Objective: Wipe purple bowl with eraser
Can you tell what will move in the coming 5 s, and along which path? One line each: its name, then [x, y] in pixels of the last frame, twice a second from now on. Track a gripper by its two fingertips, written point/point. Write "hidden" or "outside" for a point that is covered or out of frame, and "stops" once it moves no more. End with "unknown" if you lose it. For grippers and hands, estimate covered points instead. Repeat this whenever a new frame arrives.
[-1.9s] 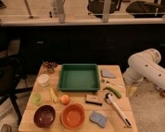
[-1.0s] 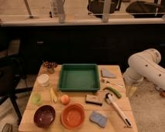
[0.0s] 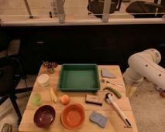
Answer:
robot's right gripper: [128, 96]/[123, 77] [128, 96]/[123, 77] [128, 96]/[123, 77] [128, 96]/[123, 77] [124, 99]/[121, 79] [115, 102]/[113, 83] [110, 105]/[107, 85] [105, 104]/[103, 85] [105, 104]/[103, 85] [103, 105]/[104, 87] [101, 106]/[102, 89]

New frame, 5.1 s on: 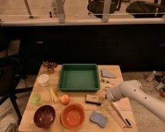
wooden eraser with black felt: [94, 100] [94, 100] [94, 100] [94, 100] [94, 100] [95, 101] [90, 102] [81, 102] [78, 102] [77, 102] [64, 106]
robot's right gripper: [101, 106]/[102, 89] [100, 108]/[101, 92] [99, 109]/[100, 93] [97, 107]/[98, 93] [97, 103]/[97, 98] [100, 101]/[100, 100] [98, 102]/[98, 100] [86, 101]/[86, 100] [84, 101]/[84, 100] [83, 102]/[83, 101] [68, 104]/[68, 103]

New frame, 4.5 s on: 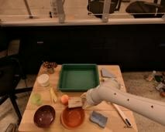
wooden eraser with black felt: [77, 102] [64, 106] [50, 110] [46, 111] [47, 114] [47, 115] [46, 115] [44, 115] [40, 116] [42, 117] [44, 116]
robot's right gripper: [83, 102]/[83, 101] [68, 104]/[68, 103] [59, 106]/[58, 105] [53, 107]/[52, 106] [53, 109]/[53, 108] [53, 110]/[52, 109] [53, 110]/[52, 109] [51, 110]/[50, 109] [46, 109]/[45, 108] [45, 114]/[45, 113] [50, 112]/[49, 111]

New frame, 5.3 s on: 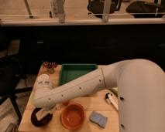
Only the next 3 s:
wooden eraser with black felt: [43, 114] [37, 114] [41, 118] [42, 115] [43, 113] [41, 116] [39, 119]
robot's right gripper: [49, 109]/[49, 108] [44, 108]/[43, 107] [46, 111]/[45, 110] [51, 111]/[50, 110] [49, 108]/[48, 107] [44, 109]/[43, 108] [45, 113]/[44, 112]

